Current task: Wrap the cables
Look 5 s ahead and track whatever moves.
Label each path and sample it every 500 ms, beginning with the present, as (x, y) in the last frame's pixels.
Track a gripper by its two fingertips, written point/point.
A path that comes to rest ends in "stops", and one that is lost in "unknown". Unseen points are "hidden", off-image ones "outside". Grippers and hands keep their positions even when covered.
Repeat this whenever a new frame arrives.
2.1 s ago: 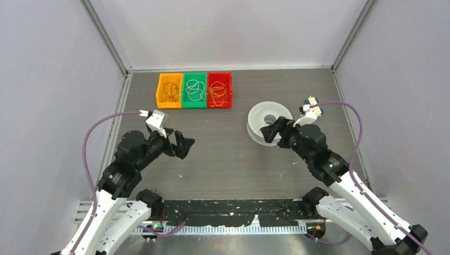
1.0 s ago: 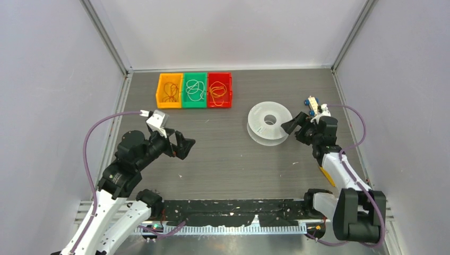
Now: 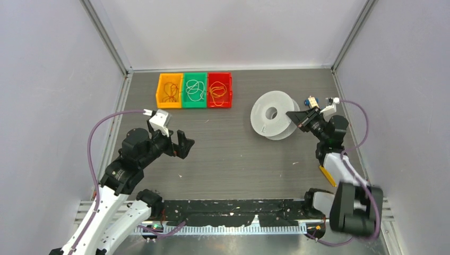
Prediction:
white plastic spool: (275, 115) (278, 128) (265, 137) (263, 137) (263, 138) (263, 139) (263, 142) stops
robot's left gripper: (175, 132)/(194, 140) (175, 132)/(194, 141) (176, 133)/(195, 142) (176, 133)/(195, 142) (177, 133)/(196, 141) (188, 109)/(206, 111) (208, 100)/(218, 98) (213, 100)/(220, 97) stops
robot's right gripper: (287, 113)/(288, 113) (286, 129)/(287, 129) (262, 128)/(263, 128) (254, 123)/(259, 123) (256, 117)/(266, 118) (272, 134)/(281, 134) (269, 140)/(277, 139) stops

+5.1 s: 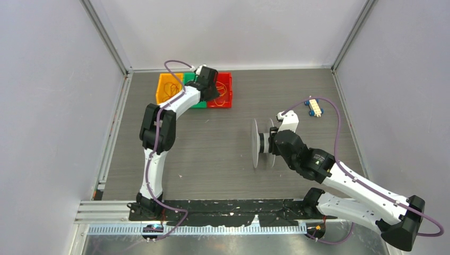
white plastic spool: (264, 143) (264, 144) (263, 144) (263, 144) (263, 144) (263, 145) (263, 146) (263, 148) (263, 150) (262, 154) (259, 157)
yellow cable: (219, 93) (220, 91) (222, 90) (222, 101) (220, 119) (221, 136) (227, 135) (238, 119) (299, 80) (290, 105) (298, 119)
robot's left gripper: (213, 97)/(217, 96) (219, 94)/(219, 94) (217, 74)/(217, 73) (211, 88)/(212, 88) (211, 109)/(211, 109) (211, 115)/(211, 115) (211, 117)/(212, 117) (206, 120)/(215, 127) (223, 131)/(235, 138) (238, 133)/(252, 142) (247, 139)/(261, 147)
robot's right gripper: (270, 139)/(278, 138) (269, 139)/(277, 138) (262, 137)/(273, 134) (249, 117)/(265, 106) (219, 121)/(230, 105) (226, 116)/(239, 105) (217, 122)/(226, 113) (247, 91)/(248, 91) (300, 61)/(301, 61) (297, 81)/(297, 81) (312, 88)/(313, 88)

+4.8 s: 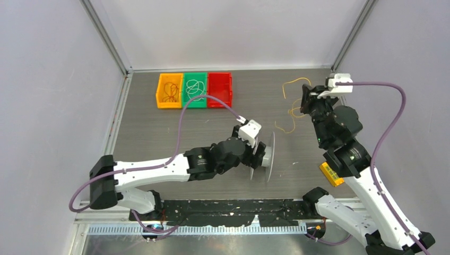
white plastic spool: (262, 156) (255, 158) (219, 145) (215, 146) (213, 148) (212, 149) (211, 150) (210, 151) stops
yellow cable: (295, 106) (300, 131) (280, 116) (274, 128) (264, 131) (254, 136) (235, 145) (227, 152) stops
robot's left gripper: (249, 140)/(264, 151) (250, 143)/(253, 144) (216, 133)/(217, 133) (210, 134)/(213, 135) (205, 135)/(213, 137) (203, 134)/(216, 138) (190, 128)/(203, 132) (193, 135)/(203, 144) (203, 141)/(206, 144) (205, 140)/(206, 140) (203, 132)/(204, 132)
robot's right gripper: (305, 85)/(306, 85) (307, 91)/(308, 91) (288, 96)/(289, 96) (277, 102)/(278, 102) (265, 108)/(265, 108) (250, 115)/(250, 115) (227, 123)/(228, 123) (212, 136)/(212, 136) (210, 139)/(210, 138) stops

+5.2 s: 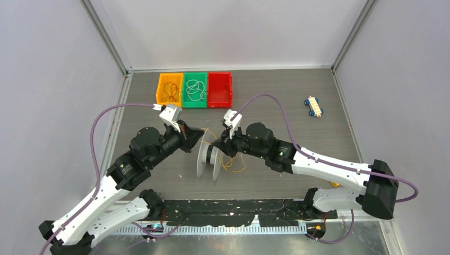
robot's left gripper: (203, 130)/(203, 130) (196, 135)/(204, 139) (193, 144)/(205, 151) (196, 149)/(207, 154) (196, 147)/(208, 152) (196, 145)/(207, 149) (199, 146)/(205, 148) (202, 146)/(203, 146) (200, 144)/(203, 146) (202, 138)/(202, 139) (202, 135)/(204, 135)
robot's right gripper: (213, 143)/(214, 142) (219, 143)/(219, 143) (221, 151)/(221, 151) (221, 156)/(221, 155) (221, 157)/(221, 157) (221, 159)/(221, 158) (220, 159)/(220, 158) (221, 158)/(222, 158) (222, 157)/(223, 157) (224, 149)/(224, 148) (221, 149)/(222, 149)

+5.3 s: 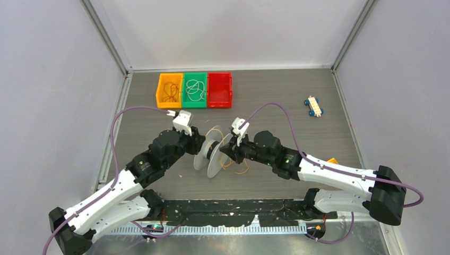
white plastic spool: (212, 151) (212, 151) (212, 151) (212, 151) (213, 150) (209, 144) (204, 135) (198, 128) (182, 121) (180, 135) (181, 148)
yellow cable: (228, 155) (227, 156) (227, 157) (227, 157) (228, 157) (224, 153) (218, 147) (215, 142) (215, 140) (232, 112) (235, 105)
robot's left gripper: (199, 134)/(204, 136) (194, 135)/(205, 139) (199, 138)/(210, 145) (202, 138)/(212, 143) (207, 140)/(209, 141) (202, 141)/(203, 141) (188, 124)/(189, 124) (183, 122)/(183, 122) (169, 117)/(170, 117) (167, 126)/(168, 126) (174, 144)/(175, 144)
robot's right gripper: (220, 149)/(221, 149) (221, 152)/(221, 152) (222, 153)/(222, 153) (222, 154)/(222, 153) (222, 154)/(222, 154) (222, 156)/(228, 148) (221, 165)/(229, 149) (214, 163)/(222, 147) (226, 156)/(226, 155) (269, 105)/(270, 105) (296, 84)/(296, 84)

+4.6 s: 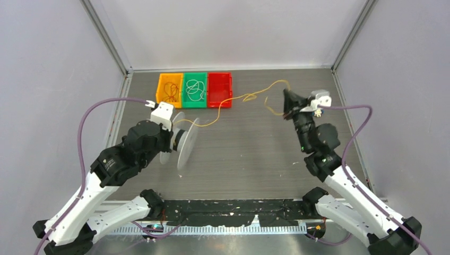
white plastic spool: (180, 140) (181, 151) (181, 136) (175, 104) (174, 98) (176, 105) (183, 118) (200, 134) (206, 143) (203, 128) (198, 112)
yellow cable: (238, 104) (234, 106) (227, 111) (216, 121) (205, 143) (203, 162) (206, 155) (206, 124) (221, 109) (228, 130) (219, 144)
robot's left gripper: (171, 131)/(172, 132) (171, 143)/(172, 143) (168, 133)/(169, 133) (158, 100)/(159, 100) (161, 88)/(162, 88) (164, 99)/(165, 98) (171, 109)/(171, 109) (191, 121)/(191, 122) (196, 132)/(196, 132) (185, 121)/(185, 121) (177, 111)/(177, 111)
robot's right gripper: (284, 90)/(284, 90) (295, 87)/(295, 87) (281, 109)/(282, 109) (255, 139)/(255, 139) (229, 171)/(230, 171) (217, 197)/(217, 197) (217, 170)/(217, 169) (201, 109)/(201, 109) (231, 84)/(232, 84) (243, 128)/(244, 128) (224, 154)/(224, 153)

